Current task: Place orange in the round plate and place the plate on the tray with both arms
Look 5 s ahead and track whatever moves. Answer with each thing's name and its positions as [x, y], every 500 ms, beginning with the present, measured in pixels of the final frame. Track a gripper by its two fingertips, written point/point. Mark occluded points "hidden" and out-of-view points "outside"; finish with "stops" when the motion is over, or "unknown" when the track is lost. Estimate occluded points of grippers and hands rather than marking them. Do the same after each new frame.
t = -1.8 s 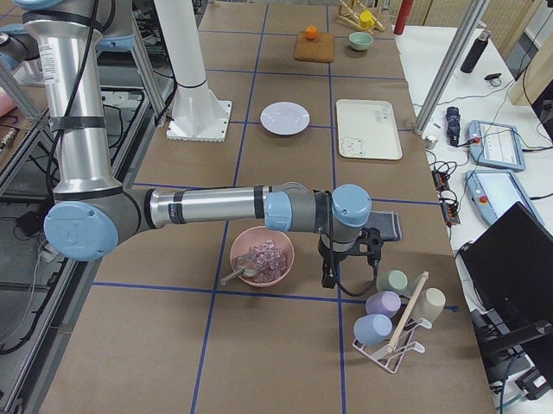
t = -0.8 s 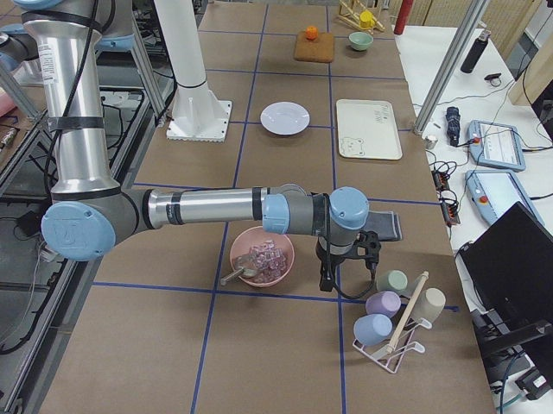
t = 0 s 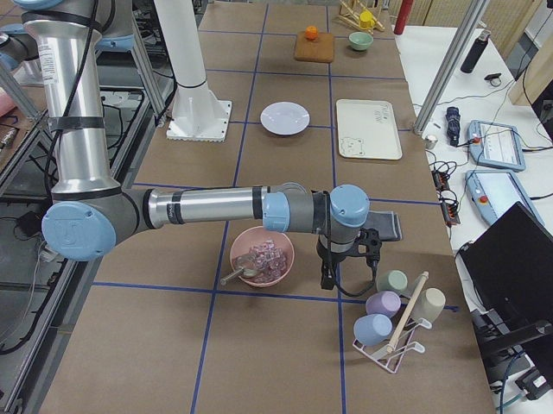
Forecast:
orange: [311, 33] [311, 33] [311, 33] [311, 33] [311, 33] [311, 33] [311, 33] [312, 33] [323, 30] [324, 41] [312, 69]
robot's left gripper: outside outside/[326, 4] [319, 9]/[319, 16] [315, 20]/[315, 28] [313, 25]/[313, 33] [312, 27]/[312, 35] [312, 29]/[312, 37] [312, 30]/[312, 37] [318, 29]/[318, 35] [335, 32]/[337, 38] [322, 66]/[326, 72]
robot's right gripper: [326, 253]/[325, 283] [329, 250]/[328, 280] [328, 251]/[328, 281] [328, 252]/[327, 282] [328, 251]/[327, 281] [329, 250]/[328, 280] [330, 250]/[328, 279] [330, 249]/[328, 278] [330, 245]/[327, 274] stops

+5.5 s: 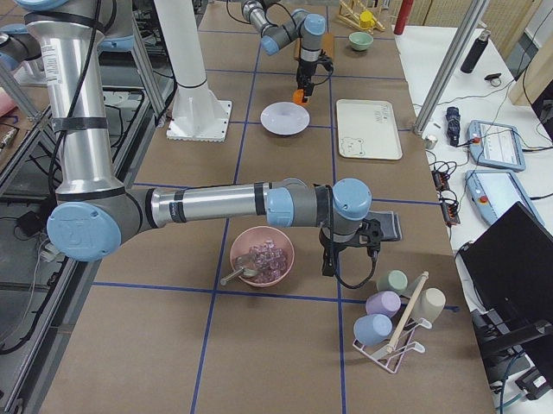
orange: [299, 97] [290, 109] [285, 117] [284, 119] [284, 119] [284, 119] hidden hidden hidden hidden [284, 119]
robot's left gripper: [300, 96]/[305, 104] [290, 110]/[294, 119] [289, 107]/[294, 118] [309, 80]/[313, 89] [334, 43]/[334, 54] [340, 18]/[340, 29] stops
robot's right gripper: [329, 240]/[326, 269] [329, 238]/[327, 268] [330, 235]/[328, 264] [329, 219]/[328, 248] [331, 191]/[330, 219] [331, 167]/[328, 191] [314, 146]/[310, 167] [302, 128]/[298, 149] [292, 115]/[289, 135] [288, 117]/[285, 137] [287, 119]/[284, 138]

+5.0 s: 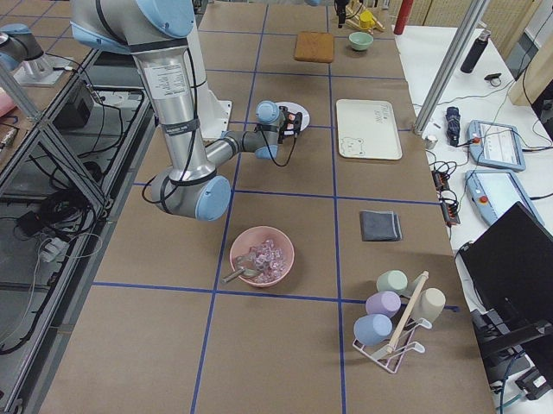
orange: [284, 119] hidden hidden hidden hidden hidden hidden [291, 105] [292, 104] [300, 100] [314, 96]
round white plate: [285, 118] [285, 118] [285, 118] [285, 118] [286, 118] [286, 116] [287, 113] [287, 110] [288, 108] [295, 105] [310, 99]
robot's right gripper: [287, 119]/[284, 138] [287, 117]/[285, 136] [288, 117]/[285, 136] [288, 118]/[285, 137] [289, 117]/[286, 135] [289, 116]/[286, 134] [289, 114]/[287, 129] [291, 111]/[288, 123] [291, 112]/[290, 116] [293, 107]/[292, 108] [299, 98]/[298, 99]

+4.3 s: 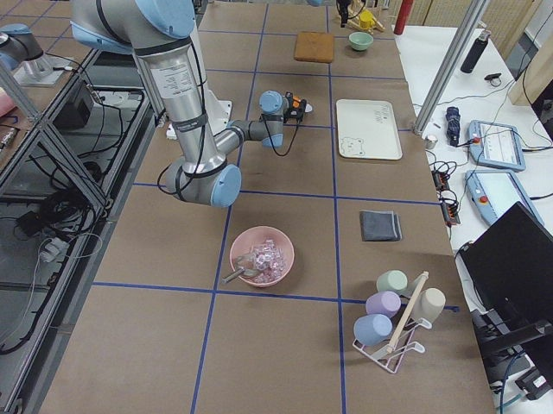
orange: [294, 103] [308, 98] [322, 93] [337, 95] [355, 104] [372, 112] [380, 117] stops
round white plate: [289, 107] [303, 102] [318, 97] [334, 98] [351, 107] [368, 115] [375, 120] stops
robot's right gripper: [292, 110]/[291, 111] [294, 101]/[294, 102] [312, 96]/[311, 97] [345, 100]/[345, 101] [370, 110]/[370, 111] [374, 119]/[374, 119] [371, 121]/[369, 125] [363, 118]/[356, 134] [362, 120]/[355, 139] [363, 153]/[365, 172] [360, 197]/[364, 221]

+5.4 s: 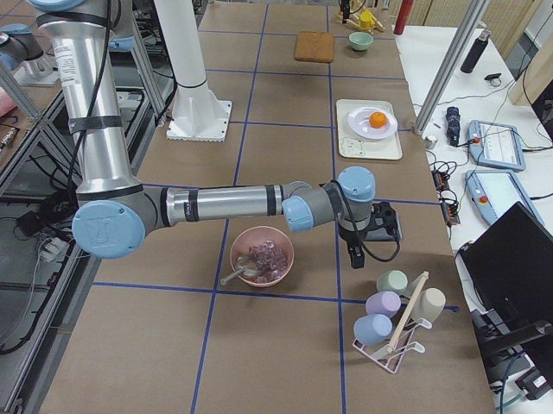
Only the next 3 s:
robot's left gripper: [342, 12]/[344, 23] [335, 7]/[337, 17] outside/[330, 3] outside stops
robot's right gripper: [349, 237]/[356, 263] [336, 256]/[344, 285] [329, 260]/[337, 289] [323, 261]/[329, 291] stops

